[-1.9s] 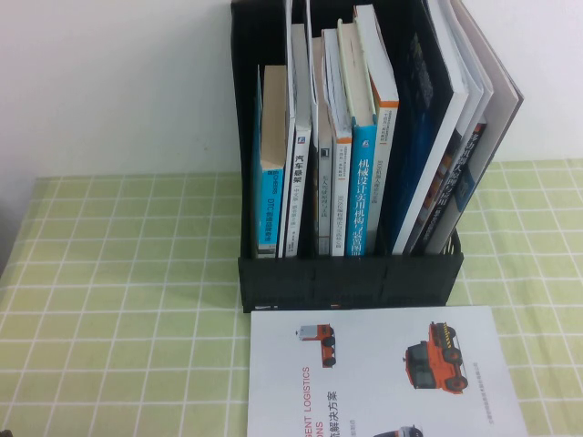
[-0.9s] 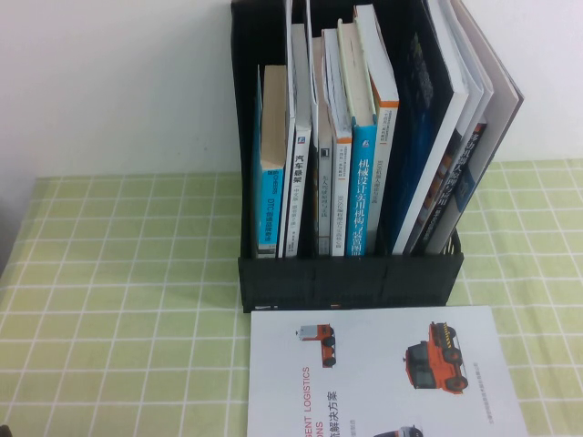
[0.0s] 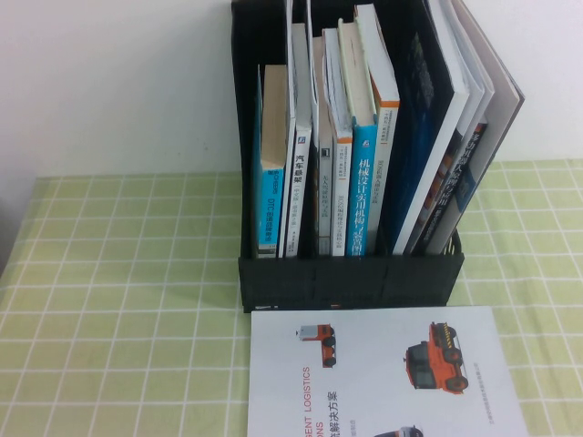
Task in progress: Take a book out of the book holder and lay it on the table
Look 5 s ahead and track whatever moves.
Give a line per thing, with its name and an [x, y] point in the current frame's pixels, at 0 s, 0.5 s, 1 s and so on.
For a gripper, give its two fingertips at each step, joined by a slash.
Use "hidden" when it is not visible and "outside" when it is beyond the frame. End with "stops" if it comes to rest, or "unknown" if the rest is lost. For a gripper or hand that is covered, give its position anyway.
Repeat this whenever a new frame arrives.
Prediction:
thin book with robot-arm cover and grey back: [472, 123] [472, 123] [472, 123] [472, 123] [472, 123] [472, 123] [472, 123] [473, 123] [484, 102] [501, 67] [484, 183]
robot's left gripper: outside outside [91, 255]/[91, 255] [287, 67]/[287, 67] [377, 66]/[377, 66] [369, 60]/[369, 60] [370, 57]/[371, 57] [372, 58]/[372, 58] [372, 58]/[372, 58] [315, 49]/[316, 49] [156, 50]/[157, 50]
robot's right gripper: outside outside outside outside [548, 142]/[563, 140] [509, 151]/[522, 142] [513, 133]/[527, 125] [498, 133]/[512, 127] [467, 98]/[468, 97] outside [531, 87]/[531, 86]

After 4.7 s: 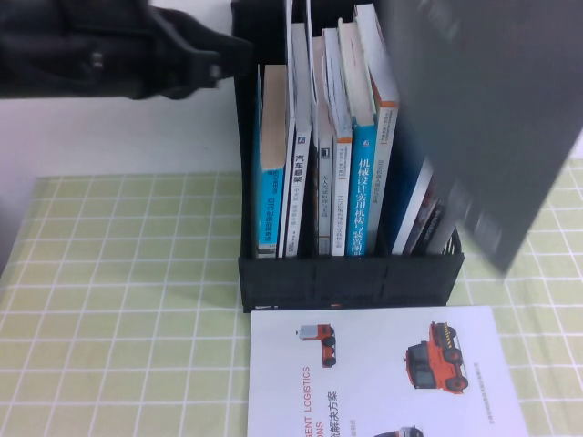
thin book with robot-arm cover and grey back: [492, 82] [478, 250] [478, 328] [418, 378] [388, 397] [387, 391] stops
robot's left gripper: [246, 45]/[246, 45] [113, 60]/[114, 60] [91, 100]/[91, 100] [86, 106]/[86, 106] [98, 130]/[98, 130] [95, 141]/[95, 141] [3, 185]/[3, 186] outside outside outside [4, 435]/[4, 435]
robot's right gripper: outside [534, 203]/[534, 202] [484, 283]/[484, 283] [351, 365]/[351, 364] outside [326, 431]/[331, 389] outside [414, 382]/[414, 382] [578, 328]/[578, 328] outside outside

